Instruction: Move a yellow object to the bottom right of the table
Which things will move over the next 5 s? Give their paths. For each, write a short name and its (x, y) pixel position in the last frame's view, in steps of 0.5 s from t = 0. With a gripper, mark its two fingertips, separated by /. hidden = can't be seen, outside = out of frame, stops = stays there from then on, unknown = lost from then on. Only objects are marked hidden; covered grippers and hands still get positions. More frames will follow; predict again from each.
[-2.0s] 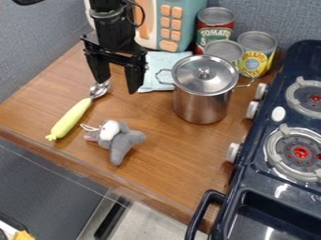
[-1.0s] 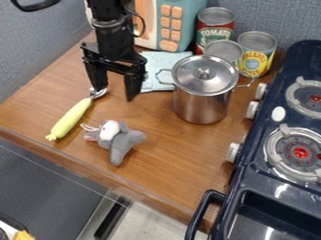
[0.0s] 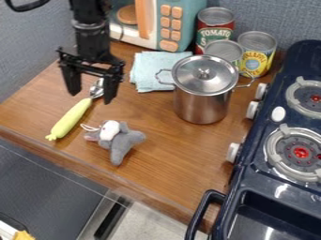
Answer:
yellow-handled spoon: (78, 111) (78, 111) (78, 111) (78, 111) (78, 111) (79, 111) (82, 110) (91, 102) (109, 61) (176, 51) (226, 74)
black robot gripper: (74, 94)/(107, 103) (57, 101)/(90, 110) (57, 105)/(87, 116) (68, 108)/(95, 121) (68, 109)/(95, 120) (61, 112)/(87, 123) (72, 113)/(85, 119) (80, 105)/(94, 112) (99, 65)/(113, 71) (164, 57)/(178, 63) (211, 80)/(226, 88)

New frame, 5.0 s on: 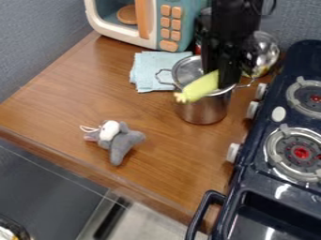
yellow-handled spoon: (226, 74) (214, 88) (209, 93) (209, 95) (212, 96) (216, 93) (209, 91) (198, 100) (199, 101) (201, 103) (202, 106)
black robot gripper: (211, 80)/(226, 88) (199, 91)/(212, 99) (196, 96)/(208, 104) (196, 99)/(209, 107) (199, 100)/(212, 108) (202, 97)/(216, 105) (194, 94)/(208, 103) (183, 103)/(198, 110) (185, 105)/(199, 113) (187, 107)/(201, 115) (187, 110)/(202, 118)

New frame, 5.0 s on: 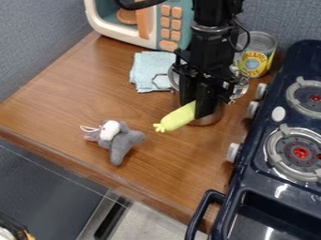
yellow-handled spoon: (202, 106) (212, 118) (193, 122) (182, 122) (178, 125) (176, 126) (165, 120) (158, 116) (152, 112) (145, 104) (138, 94)
steel pot with lid: (200, 90) (200, 90) (196, 86) (186, 80) (188, 80) (188, 80) (181, 73) (179, 71) (177, 69) (177, 68) (177, 66)
light blue cloth: (160, 71) (160, 71) (160, 71) (155, 68) (154, 68) (154, 68) (151, 63) (150, 62) (150, 61) stops
black robot gripper: (187, 110)/(202, 118) (197, 121)/(210, 129) (181, 125)/(193, 132) (170, 124)/(183, 131) (166, 127)/(179, 135) (164, 128)/(179, 135) (154, 123)/(170, 129) (148, 120)/(163, 125) (142, 118)/(157, 122) (135, 112)/(151, 115) (129, 103)/(145, 106)

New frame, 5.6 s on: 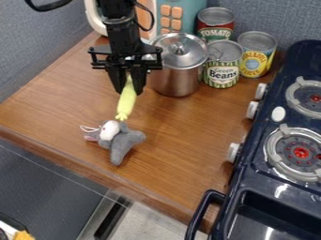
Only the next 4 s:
yellow-handled spoon: (129, 82) (127, 83) (125, 84) (143, 107) (160, 134) (162, 146) (162, 147) stops
black robot gripper: (121, 93)/(137, 94) (118, 93)/(135, 95) (116, 93)/(133, 96) (132, 114)/(148, 119) (148, 139)/(163, 145) (148, 141)/(167, 150) (143, 130)/(168, 141) (138, 118)/(169, 132) (134, 111)/(170, 127)

